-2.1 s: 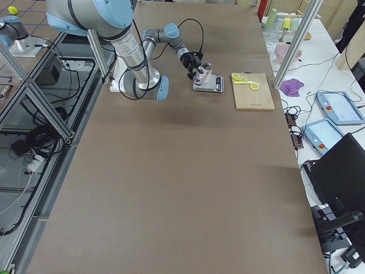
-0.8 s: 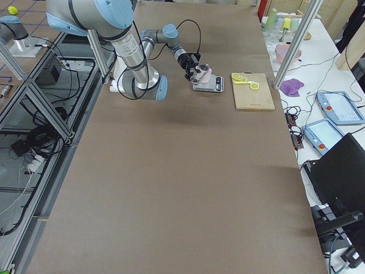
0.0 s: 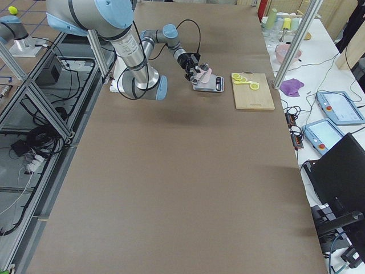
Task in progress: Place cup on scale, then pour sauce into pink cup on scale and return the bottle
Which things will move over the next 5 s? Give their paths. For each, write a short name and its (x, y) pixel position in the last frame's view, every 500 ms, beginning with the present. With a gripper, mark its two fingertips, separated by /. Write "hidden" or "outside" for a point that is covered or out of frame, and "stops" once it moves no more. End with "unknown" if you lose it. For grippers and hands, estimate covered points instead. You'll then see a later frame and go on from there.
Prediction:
clear glass sauce bottle with metal spout: (200, 74) (201, 73) (201, 73) (203, 71) (206, 70) (209, 69) (214, 68) (221, 70) (227, 76) (230, 83) (230, 95)
robot's right gripper: (196, 82)/(199, 74) (197, 82)/(200, 74) (197, 82)/(200, 73) (199, 82)/(202, 74) (202, 80)/(204, 73) (205, 78)/(209, 71) (210, 78)/(214, 73) (216, 81)/(220, 79) (222, 83)/(227, 84) (226, 93)/(231, 97) (225, 106)/(231, 112)

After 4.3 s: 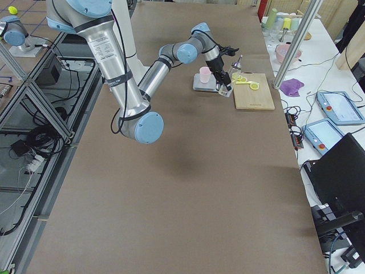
clear glass sauce bottle with metal spout: (230, 79) (230, 91) (230, 103) (231, 113) (233, 122) (233, 129) (228, 130) (224, 131) (220, 133) (217, 133) (217, 133)
robot's right gripper: (224, 88)/(230, 91) (226, 101)/(232, 106) (224, 112)/(229, 119) (228, 119)/(233, 127) (231, 127)/(235, 136) (229, 131)/(232, 141) (225, 132)/(228, 141) (219, 133)/(221, 142) (215, 135)/(217, 144) stops

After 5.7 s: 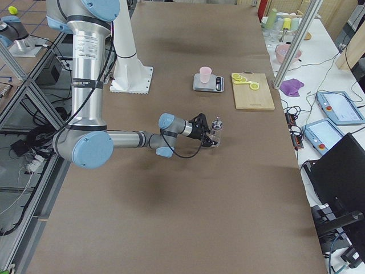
robot's right gripper: (215, 134)/(217, 143) (214, 134)/(216, 143) (213, 134)/(215, 143) (213, 135)/(215, 144) (213, 136)/(215, 145) (210, 133)/(213, 146) (210, 133)/(213, 145) (210, 132)/(212, 145) (205, 134)/(208, 147) (201, 138)/(203, 151) (202, 153)/(205, 168)

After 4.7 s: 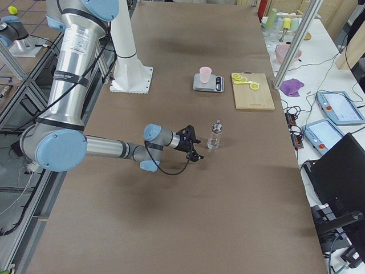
robot's right gripper: (200, 143)/(203, 157) (205, 162)/(208, 179) (215, 173)/(218, 191) (220, 173)/(223, 192) (216, 174)/(219, 193) (211, 178)/(214, 197) (210, 179)/(212, 198) (207, 179)/(209, 198) (206, 176)/(208, 196) stops

